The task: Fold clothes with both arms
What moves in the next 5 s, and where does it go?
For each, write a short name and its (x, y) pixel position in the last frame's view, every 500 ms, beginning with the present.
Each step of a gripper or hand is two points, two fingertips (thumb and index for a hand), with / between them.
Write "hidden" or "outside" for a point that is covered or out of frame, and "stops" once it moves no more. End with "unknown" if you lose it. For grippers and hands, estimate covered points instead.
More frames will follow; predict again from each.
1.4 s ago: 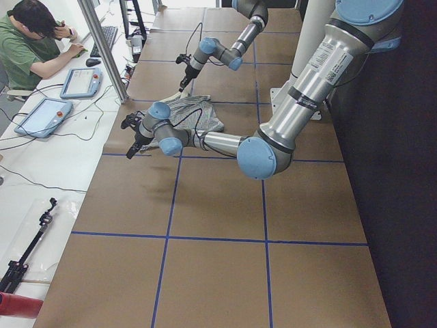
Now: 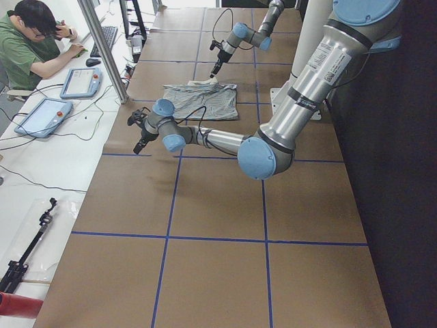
robot's right gripper: (211, 78)/(212, 75) (215, 74)/(215, 66) (224, 81)/(220, 70) (231, 87)/(226, 75) (236, 89)/(231, 78) (236, 89)/(232, 80) (235, 89)/(232, 81) (235, 91)/(231, 83) (236, 91)/(233, 84) (234, 88)/(233, 87) (231, 82)/(231, 82)

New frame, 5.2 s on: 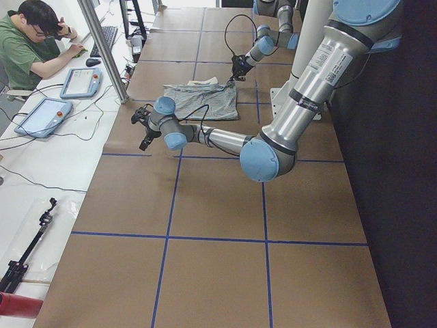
hand on the left: (59, 29)/(57, 25) (59, 30)/(57, 26) (59, 31)/(57, 28) (61, 33)/(59, 31) (67, 41)/(69, 41) (70, 45)/(75, 48) (70, 45)/(74, 48) (69, 45)/(74, 48) (68, 44)/(73, 45) (67, 43)/(72, 42) (66, 41)/(70, 38)
robot's right gripper: (231, 81)/(231, 80) (236, 80)/(236, 80) (241, 83)/(240, 78) (237, 81)/(233, 70) (229, 83)/(225, 74) (227, 83)/(227, 81) (228, 85)/(227, 82) (228, 86)/(227, 84) (227, 83)/(227, 83) (231, 77)/(231, 77) (233, 79)/(232, 75)

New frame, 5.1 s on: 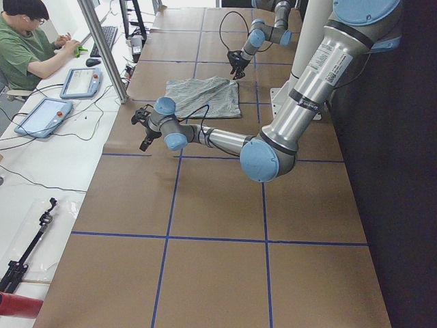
hand on the right: (76, 42)/(81, 44) (69, 39)/(73, 41) (65, 37)/(69, 38) stops
robot's left gripper: (144, 150)/(153, 137) (148, 142)/(156, 128) (181, 123)/(185, 108) (217, 112)/(216, 97) (230, 117)/(227, 104) (233, 119)/(230, 109) (234, 118)/(231, 108) (236, 118)/(234, 108) (236, 118)/(234, 108) (237, 118)/(235, 109) (237, 115)/(236, 112)
robot's right gripper: (233, 79)/(231, 74) (232, 72)/(229, 63) (231, 70)/(230, 65) (225, 69)/(226, 66) stops

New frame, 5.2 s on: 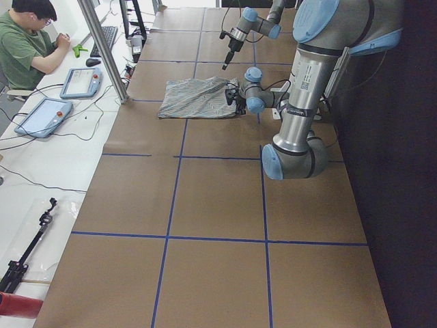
hand on the left: (61, 38)/(66, 36) (66, 31)/(70, 27) (66, 35)/(70, 31) (65, 39)/(70, 36) (65, 42)/(70, 41) stops
robot's left gripper: (236, 113)/(236, 113) (236, 111)/(236, 111) (236, 111)/(236, 110) (237, 110)/(236, 109) (237, 109)/(237, 109) (237, 110)/(237, 109) (237, 110)/(237, 109) (237, 110)/(237, 110) (237, 110)/(237, 110) (237, 105)/(237, 104) (248, 85)/(247, 84)
robot's right gripper: (223, 70)/(225, 67) (222, 74)/(226, 71) (225, 81)/(230, 78) (230, 85)/(235, 82) (229, 87)/(234, 83) (227, 86)/(232, 82) (227, 88)/(232, 83) (228, 88)/(233, 84) (230, 87)/(231, 87) (230, 86)/(231, 86) (236, 73)/(237, 72)

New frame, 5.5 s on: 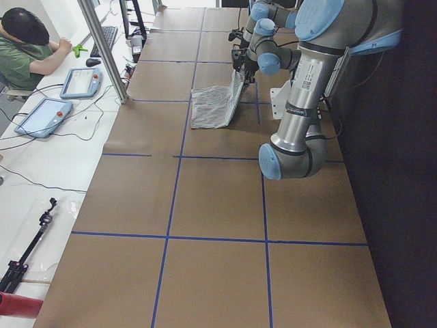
striped shirt: (216, 103) (213, 108) (211, 109) (209, 109) (209, 109) stops
hand on the left: (65, 42)/(70, 41) (65, 42)/(70, 41) (65, 42)/(70, 41) (65, 42)/(70, 41) (65, 42)/(70, 41) (65, 42)/(70, 41) (65, 42)/(70, 41) (66, 36)/(70, 33) (67, 31)/(71, 27) (71, 37)/(75, 34) (75, 43)/(80, 42)
robot's left gripper: (246, 84)/(246, 83) (223, 95)/(223, 94) (203, 108)/(203, 108) (193, 117)/(193, 116) (190, 119)/(191, 112) (179, 124)/(185, 112) (179, 124)/(185, 112) (179, 124)/(185, 112) (179, 123)/(185, 111) (180, 124)/(185, 112) (193, 126)/(195, 114)
robot's right gripper: (238, 70)/(238, 70) (217, 85)/(217, 85) (199, 90)/(200, 90) (197, 89)/(197, 89) (194, 92)/(198, 88) (201, 99)/(205, 90) (208, 106)/(209, 95) (201, 104)/(203, 93) (188, 97)/(190, 86) (174, 85)/(176, 74) (171, 79)/(173, 68)

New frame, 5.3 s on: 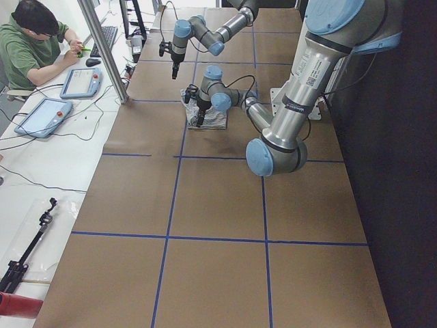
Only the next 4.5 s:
hand on the left: (77, 46)/(83, 46) (77, 36)/(81, 39) (77, 31)/(79, 36) (75, 37)/(78, 40) (74, 43)/(77, 44) (74, 46)/(78, 47) stops
hand on the right: (74, 51)/(79, 52) (73, 50)/(78, 52) (72, 50)/(77, 51) (72, 50)/(77, 51) (72, 50)/(77, 51) (72, 50)/(77, 51) (73, 50)/(78, 52) (65, 44)/(68, 45) (47, 32)/(47, 30) (29, 20)/(26, 16)
robot's left gripper: (199, 127)/(201, 115) (191, 131)/(193, 120) (166, 137)/(169, 127) (159, 131)/(164, 120) (163, 126)/(168, 115) (163, 128)/(169, 116) (164, 128)/(169, 116) (164, 128)/(169, 116) (164, 128)/(169, 116) (165, 123)/(171, 111)
robot's right gripper: (175, 79)/(176, 68) (176, 79)/(177, 68) (177, 80)/(178, 70) (178, 83)/(180, 73) (189, 89)/(191, 80) (210, 90)/(212, 81) (218, 94)/(219, 85) (222, 97)/(222, 87) (221, 97)/(222, 87) (211, 82)/(212, 74)

